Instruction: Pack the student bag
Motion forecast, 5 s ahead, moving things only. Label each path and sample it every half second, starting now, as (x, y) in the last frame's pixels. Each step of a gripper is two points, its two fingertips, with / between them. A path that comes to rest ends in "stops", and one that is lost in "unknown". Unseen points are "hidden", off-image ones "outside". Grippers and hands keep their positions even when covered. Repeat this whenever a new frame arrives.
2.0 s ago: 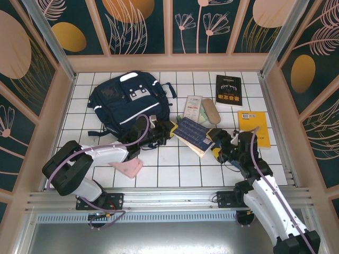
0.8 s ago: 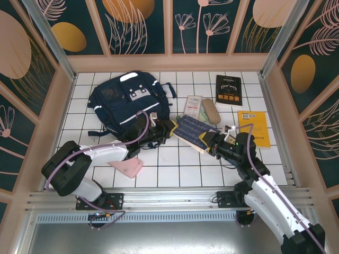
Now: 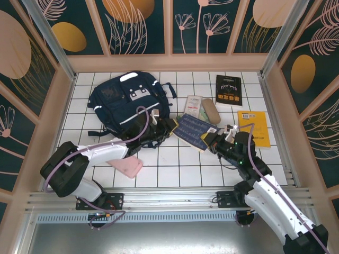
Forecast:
navy backpack: (131, 108) (131, 108) (131, 108) (131, 108) (130, 106) (131, 104) (138, 105) (143, 105) (146, 104) (147, 102) (147, 100)
dark blue book with barcode: (197, 132) (209, 131) (206, 135) (205, 139) (204, 141) (204, 141) (205, 140) (200, 130) (184, 112) (168, 99) (154, 94)
robot's left gripper: (176, 126)/(178, 124) (160, 96)/(173, 97) (139, 110)/(152, 116) (139, 115)/(152, 122) (137, 117)/(150, 124) (146, 114)/(146, 114) (161, 105)/(162, 105) (155, 89)/(156, 89) (150, 82)/(150, 82) (146, 78)/(147, 78) (144, 74)/(145, 74)
robot's right gripper: (202, 137)/(203, 137) (213, 134)/(214, 135) (210, 139)/(211, 139) (210, 142)/(211, 142) (209, 144)/(210, 144) (208, 143)/(209, 144) (209, 143)/(210, 143) (209, 133)/(210, 134) (191, 115)/(192, 115) (175, 100)/(176, 100) (164, 94)/(165, 95)

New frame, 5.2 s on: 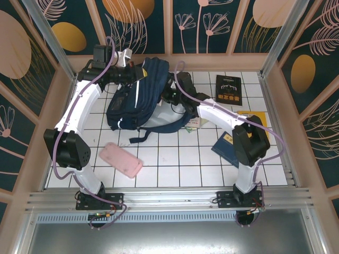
navy backpack: (148, 99) (148, 98) (141, 98) (135, 109) (130, 117) (128, 115) stops
blue book with yellow label: (234, 151) (234, 151) (234, 151) (234, 151) (233, 151) (227, 149) (208, 145) (200, 145) (200, 145) (198, 146) (193, 147)
robot's left gripper: (145, 74)/(145, 74) (144, 74)/(145, 74) (135, 74)/(135, 74) (142, 99)/(142, 99) (144, 104)/(149, 103) (157, 107)/(165, 107) (171, 128)/(179, 128) (175, 136)/(183, 135) (178, 142)/(185, 140) (178, 144)/(186, 143) (179, 144)/(186, 143)
robot's right gripper: (157, 92)/(158, 93) (138, 97)/(147, 101) (149, 89)/(162, 95) (206, 101)/(220, 111) (246, 138)/(256, 154) (240, 134)/(249, 149) (215, 139)/(224, 150) (217, 137)/(229, 147) (206, 129)/(218, 137) (202, 138)/(213, 145) (199, 142)/(206, 149)

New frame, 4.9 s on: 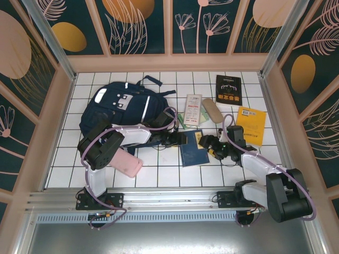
blue book with yellow label: (193, 148) (193, 147) (197, 145) (202, 144) (202, 141) (203, 138) (202, 136) (201, 133) (193, 122) (183, 107) (183, 104)
robot's left gripper: (179, 144)/(186, 143) (179, 144)/(186, 143) (179, 144)/(186, 143) (180, 148)/(186, 146) (190, 142)/(194, 137) (191, 142)/(194, 138) (194, 134)/(195, 132) (193, 132)/(193, 132) (185, 120)/(185, 120) (174, 107)/(174, 106) (176, 107)/(176, 106)
robot's right gripper: (199, 142)/(207, 150) (198, 139)/(201, 144) (199, 147)/(200, 147) (206, 141)/(206, 141) (206, 138)/(206, 138) (206, 134)/(206, 135) (207, 133)/(207, 133) (209, 128)/(215, 137) (215, 121)/(222, 131) (210, 118)/(210, 128) (193, 109)/(194, 118)

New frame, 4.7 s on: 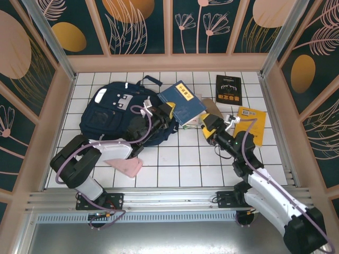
navy backpack: (127, 115) (127, 115) (127, 115) (127, 115) (128, 115) (129, 115) (130, 116) (135, 115) (144, 114) (148, 113) (149, 113)
blue book with yellow label: (182, 103) (183, 105) (185, 104) (199, 113) (203, 118) (202, 119) (201, 121) (197, 123) (188, 123) (176, 117) (155, 104)
robot's left gripper: (174, 106)/(174, 105) (176, 107)/(176, 106) (176, 109)/(176, 106) (155, 93)/(163, 90) (143, 112)/(150, 109) (147, 111)/(154, 108) (151, 114)/(155, 112) (152, 111)/(153, 111) (147, 88)/(148, 88) stops
robot's right gripper: (202, 116)/(202, 125) (193, 106)/(194, 112) (194, 109)/(194, 110) (209, 119)/(210, 120) (209, 121)/(210, 121) (208, 124)/(209, 124) (207, 126)/(208, 126) (207, 126)/(208, 126) (194, 125)/(195, 125) (189, 121)/(190, 121) (163, 110)/(163, 111)

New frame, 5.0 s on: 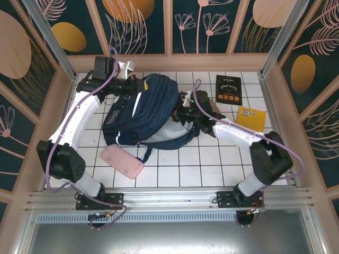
navy backpack: (149, 113) (149, 113) (148, 112) (141, 116) (138, 119) (135, 121) (135, 121) (134, 121) (134, 121) stops
yellow book: (249, 126) (249, 126) (249, 126) (249, 126) (249, 126) (247, 126) (235, 124) (226, 124) (223, 124) (219, 125) (217, 131)
white printed box: (194, 109) (194, 109) (194, 109) (194, 109) (194, 109) (193, 109) (190, 107) (188, 106) (185, 104) (183, 102) (183, 102)
tan glasses case: (213, 111) (213, 111) (213, 111) (213, 111) (213, 111) (212, 110) (210, 110) (208, 109) (207, 107) stops
thin green booklet: hidden (193, 116) (193, 116) (193, 116) (193, 116) (193, 116) (190, 115) (187, 113) (185, 111) (184, 109) (183, 108)
robot's left gripper: (146, 87)/(147, 87) (146, 87)/(146, 87) (143, 87)/(144, 86) (140, 94)/(140, 94) (146, 104)/(146, 103) (148, 105)/(148, 105) (148, 106)/(149, 106) (149, 107)/(150, 107) (149, 108)/(152, 107) (145, 109)/(152, 107) (161, 114)/(171, 113)
robot's right gripper: (163, 110)/(164, 111) (146, 108)/(151, 114) (152, 104)/(161, 110) (217, 99)/(227, 108) (253, 109)/(265, 123) (250, 114)/(260, 125) (239, 112)/(245, 120) (237, 112)/(240, 118) (228, 117)/(229, 120) (227, 119)/(227, 120) (223, 125)/(223, 125)

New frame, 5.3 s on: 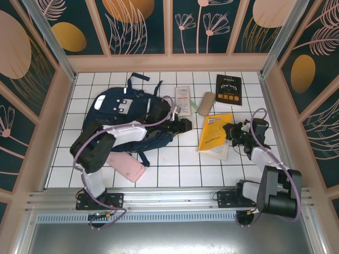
yellow book: (215, 135) (211, 140) (210, 139) (209, 139) (208, 136) (208, 134) (208, 132) (196, 116) (180, 101) (182, 98) (184, 98)
robot's left gripper: (184, 131)/(192, 127) (192, 137)/(200, 133) (195, 138)/(202, 135) (189, 139)/(197, 135) (195, 139)/(200, 133) (198, 136)/(199, 134) (197, 131)/(198, 130) (189, 115)/(190, 114) (174, 107)/(174, 105) (176, 104)/(176, 103) (178, 109)/(178, 102)
robot's right gripper: (221, 127)/(221, 127) (218, 134)/(218, 135) (209, 139)/(211, 142) (209, 134)/(209, 134) (209, 130)/(209, 130) (210, 133)/(210, 133) (217, 128)/(223, 137) (214, 118)/(223, 125) (199, 114)/(201, 126) (190, 106)/(190, 116) (192, 107)/(193, 108)

